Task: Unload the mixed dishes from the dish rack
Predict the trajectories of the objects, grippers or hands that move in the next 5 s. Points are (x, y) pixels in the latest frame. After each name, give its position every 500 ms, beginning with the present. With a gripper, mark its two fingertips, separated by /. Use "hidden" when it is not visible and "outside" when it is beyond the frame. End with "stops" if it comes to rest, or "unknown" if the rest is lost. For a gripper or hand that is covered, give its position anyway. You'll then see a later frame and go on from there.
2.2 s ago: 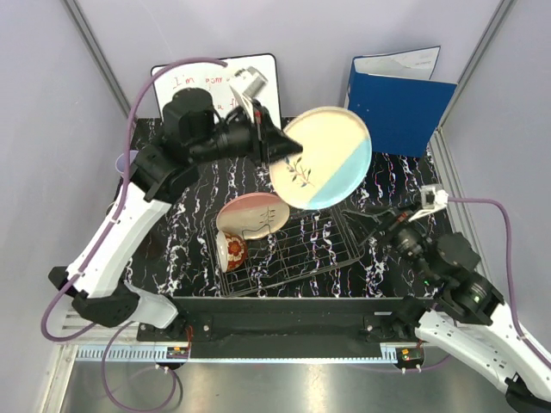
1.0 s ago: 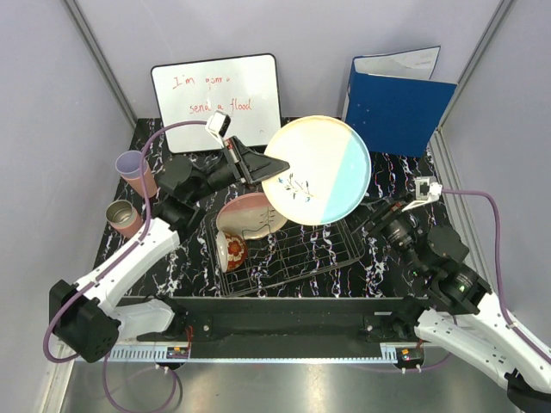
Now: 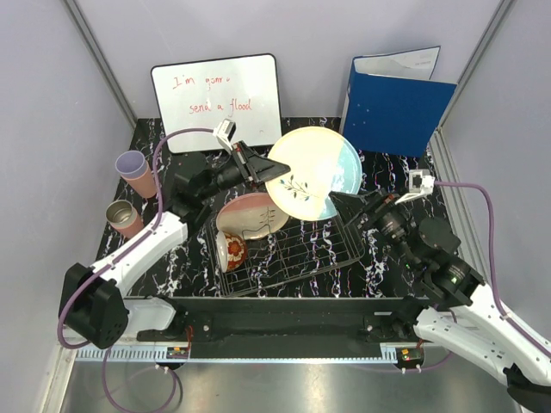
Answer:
cream and blue plate: (313, 173) (307, 161) (301, 179) (335, 178) (375, 144) (393, 138) (393, 161) (389, 181) (389, 186) (386, 188) (383, 191)
robot's left gripper: (289, 167)/(289, 166) (281, 161)/(281, 160) (275, 151)/(276, 141) (250, 134)/(250, 122) (241, 147)/(240, 138) (242, 160)/(241, 151) (246, 173)/(245, 161) (247, 180)/(247, 168) (248, 187)/(249, 174) stops
robot's right gripper: (331, 191)/(353, 189) (335, 169)/(336, 169) (331, 181)/(333, 181) (356, 188)/(358, 188) (391, 141)/(394, 143) (424, 122)/(425, 124) (407, 177)/(407, 180) (411, 184)/(412, 186) (406, 198)/(407, 200) (405, 192)/(406, 195) (399, 190)/(405, 215)

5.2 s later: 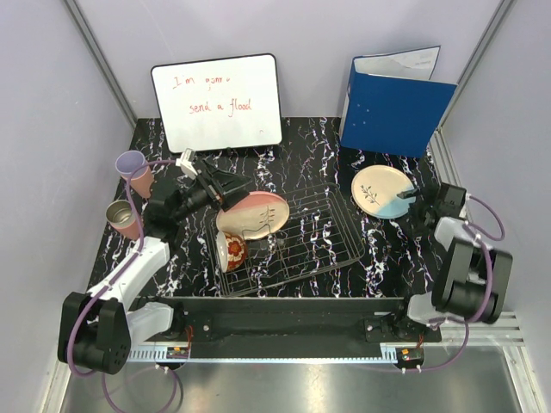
cream and pink plate: (252, 216) (252, 216) (252, 216) (253, 217) (253, 218) (257, 213) (280, 183) (307, 159) (317, 168) (329, 183) (337, 190)
red floral bowl: (231, 251) (231, 251) (231, 251) (233, 256) (250, 272) (265, 281) stops
robot's left gripper: (249, 192)/(252, 179) (229, 179)/(244, 170) (248, 177)/(271, 197) (250, 196)/(259, 204) (251, 203)/(252, 205) (247, 187)/(249, 189) (259, 158)/(261, 160) (278, 140)/(279, 140) (286, 149)/(286, 148) (304, 164)/(304, 164) (277, 131)/(285, 127)
robot's right gripper: (400, 195)/(406, 221) (403, 173)/(413, 197) (370, 183)/(384, 199) (363, 195)/(378, 208) (361, 195)/(376, 210) (361, 196)/(376, 210) (358, 194)/(372, 204) (360, 189)/(366, 190) (358, 178)/(361, 180) (354, 175)/(354, 176) (356, 182)/(357, 183)

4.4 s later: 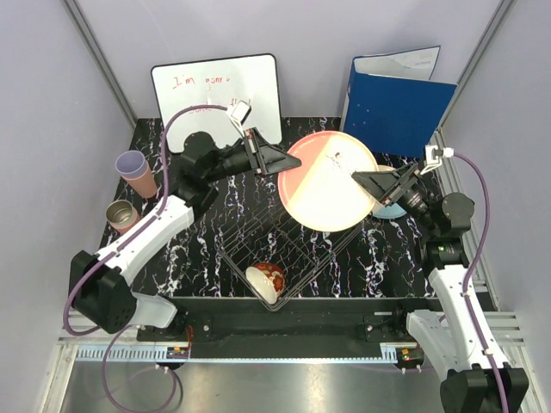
cream and pink plate: (328, 181) (331, 192) (354, 182) (396, 165) (399, 177) (396, 181) (389, 185) (386, 184) (383, 191) (385, 194) (387, 197)
robot's left gripper: (300, 161)/(301, 161) (301, 153)/(307, 149) (222, 133)/(234, 129) (223, 158)/(237, 152) (228, 166)/(242, 160) (231, 175)/(245, 168) (234, 177)/(248, 170) (237, 182)/(251, 173) (238, 183)/(252, 175) (239, 184)/(252, 175) (241, 188)/(255, 179)
robot's right gripper: (354, 173)/(355, 175) (355, 181)/(356, 182) (378, 175)/(379, 177) (418, 168)/(418, 171) (419, 181)/(420, 184) (414, 184)/(414, 187) (406, 189)/(406, 193) (404, 188)/(404, 191) (399, 193)/(402, 207) (401, 190)/(407, 216) (410, 191)/(419, 218)

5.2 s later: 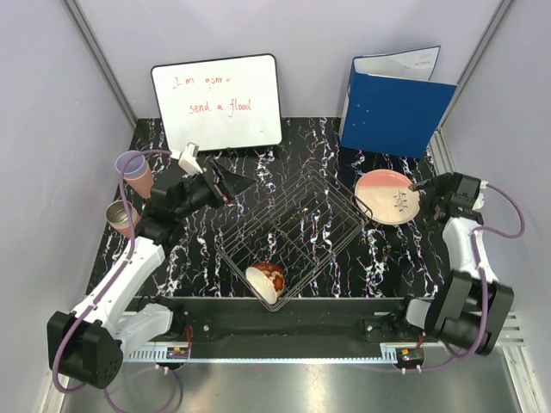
red floral bowl: (265, 281) (265, 281) (265, 281) (265, 281) (264, 282) (258, 283) (255, 280) stops
robot's left gripper: (241, 189)/(255, 181) (240, 210)/(262, 209) (215, 236)/(237, 226) (211, 261)/(234, 247) (226, 261)/(236, 256) (223, 259)/(228, 257) (217, 229)/(220, 228) (217, 217)/(234, 214) (199, 226)/(218, 215) (217, 250)/(232, 237) (226, 254)/(227, 254)
robot's right gripper: (411, 188)/(419, 215) (385, 173)/(398, 192) (370, 185)/(386, 198) (368, 185)/(386, 198) (367, 189)/(384, 202) stops

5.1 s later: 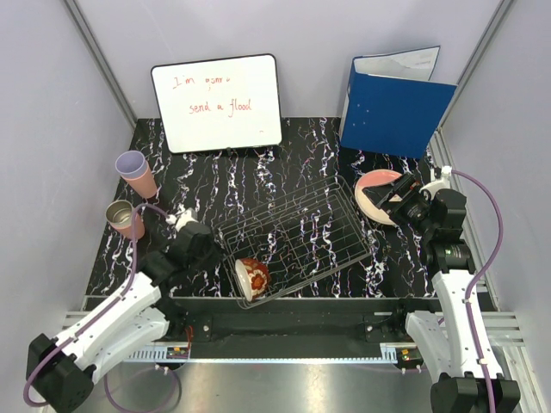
red floral bowl: (251, 279) (244, 262) (237, 254) (233, 253) (232, 253) (233, 253) (233, 254) (236, 250) (238, 247) (237, 251) (235, 254)
wire dish rack: (294, 240) (293, 233) (288, 229) (284, 229) (283, 229) (283, 229) (284, 229) (288, 227) (290, 225) (288, 227) (285, 229)
robot's left gripper: (226, 253)/(226, 253) (224, 232)/(224, 232) (212, 229)/(213, 229) (210, 226)/(210, 226) (184, 203)/(214, 195) (215, 236)/(240, 233) (231, 248)/(245, 246) (247, 248)/(248, 248) (243, 243)/(245, 243) (241, 253)/(243, 253) (242, 253)/(244, 252)

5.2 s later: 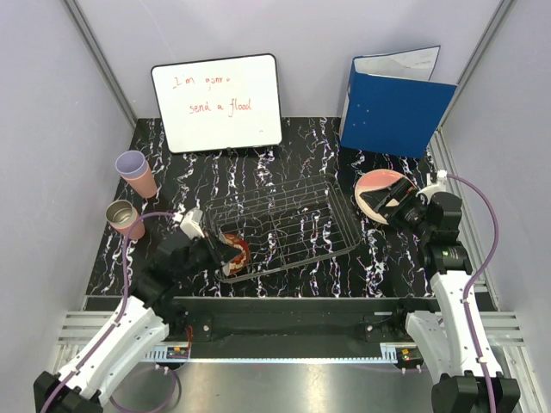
red floral bowl: (234, 254) (229, 251) (223, 213) (234, 208) (281, 218) (316, 221) (326, 213) (327, 213) (330, 212) (342, 186) (348, 145)
robot's left gripper: (238, 251)/(239, 250) (235, 247)/(236, 246) (232, 214)/(233, 214) (253, 213)/(255, 214) (290, 229)/(291, 231) (310, 247)/(309, 249) (318, 236)/(317, 238) (319, 237)/(318, 239) (323, 236)/(322, 239) (313, 166)/(320, 202) (224, 145)/(262, 156)
robot's right gripper: (362, 194)/(378, 207) (362, 194)/(378, 207) (362, 195)/(378, 208) (363, 189)/(379, 205) (360, 175)/(380, 191) (346, 189)/(368, 200) (334, 212)/(358, 217) (337, 216)/(351, 219) (342, 219)/(343, 219) (353, 194)/(354, 194) (364, 155)/(365, 156)

